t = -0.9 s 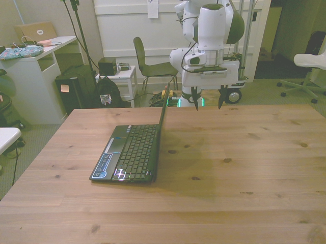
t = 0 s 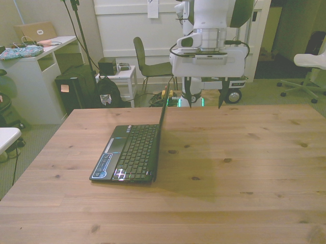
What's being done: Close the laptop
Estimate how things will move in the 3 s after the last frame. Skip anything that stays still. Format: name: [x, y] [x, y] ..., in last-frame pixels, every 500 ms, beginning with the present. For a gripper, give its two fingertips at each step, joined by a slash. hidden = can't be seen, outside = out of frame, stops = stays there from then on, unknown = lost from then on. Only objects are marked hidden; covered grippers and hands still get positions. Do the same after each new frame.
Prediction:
black laptop: [138, 143] [138, 143] [138, 143] [138, 143] [137, 143] [133, 142] [127, 145]
gripper: [192, 105]/[218, 106] [186, 114]/[212, 116] [185, 118]/[204, 120] [190, 117]/[193, 118] [173, 111]/[173, 111] [148, 103]/[148, 103] [130, 116]/[130, 116]

